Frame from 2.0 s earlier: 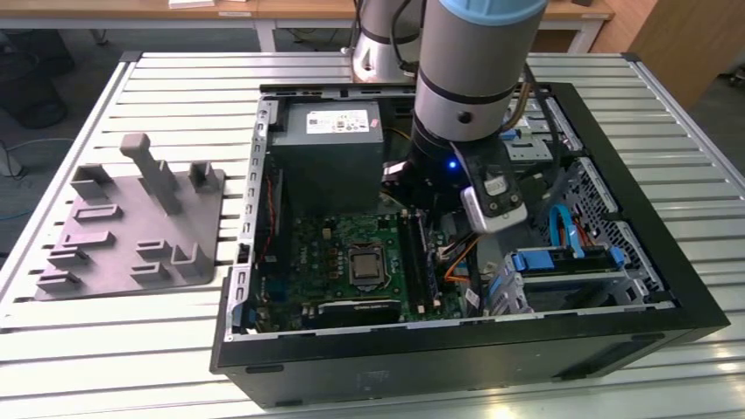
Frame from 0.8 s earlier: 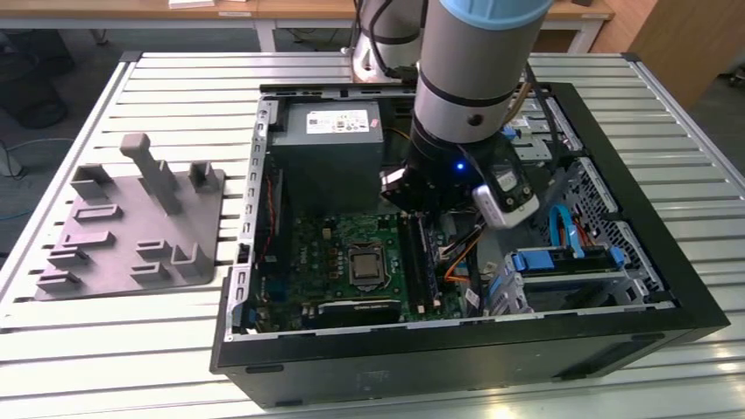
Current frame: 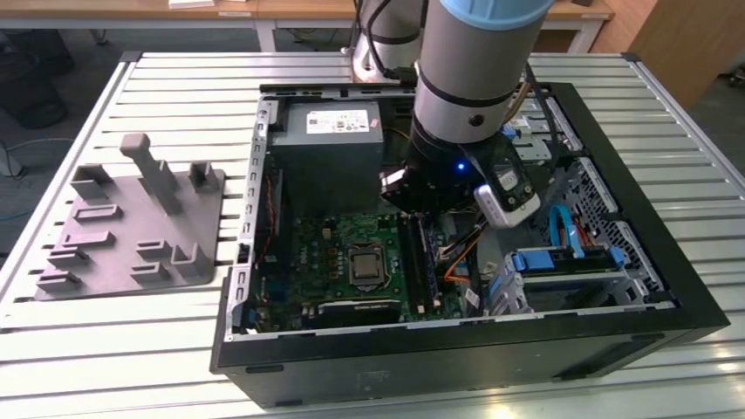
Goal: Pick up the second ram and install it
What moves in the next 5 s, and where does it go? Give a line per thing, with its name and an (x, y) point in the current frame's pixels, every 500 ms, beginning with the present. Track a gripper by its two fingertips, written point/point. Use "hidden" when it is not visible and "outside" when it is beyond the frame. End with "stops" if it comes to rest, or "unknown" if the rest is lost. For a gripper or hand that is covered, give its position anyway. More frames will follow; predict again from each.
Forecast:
gripper: (431, 226)/(428, 227) (429, 227)/(426, 227) (428, 228)/(425, 228) (427, 229)/(424, 229) (426, 230)/(423, 230) (425, 232)/(422, 232) (424, 235)/(421, 236) (420, 242)/(417, 242) (417, 247)/(414, 247) (416, 252)/(414, 252) (416, 256)/(413, 256)

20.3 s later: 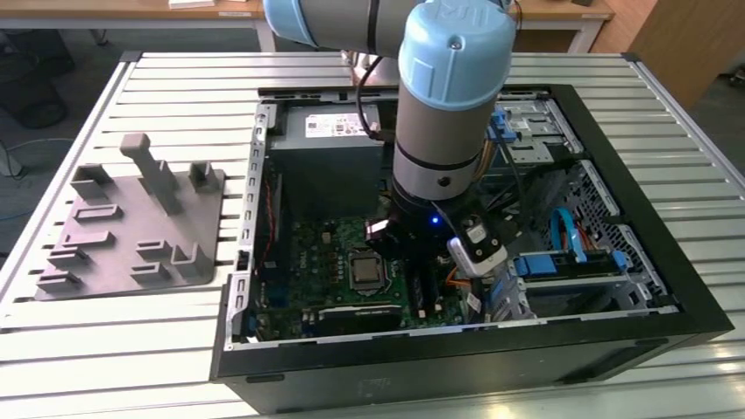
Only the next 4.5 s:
gripper: (423, 272)/(410, 273) (424, 266)/(411, 267) (426, 255)/(413, 256) (422, 246)/(421, 246) (422, 243)/(422, 243) (422, 243)/(422, 243) (422, 243)/(421, 243) (419, 234)/(418, 234) (416, 226)/(415, 226) (414, 222)/(413, 222)

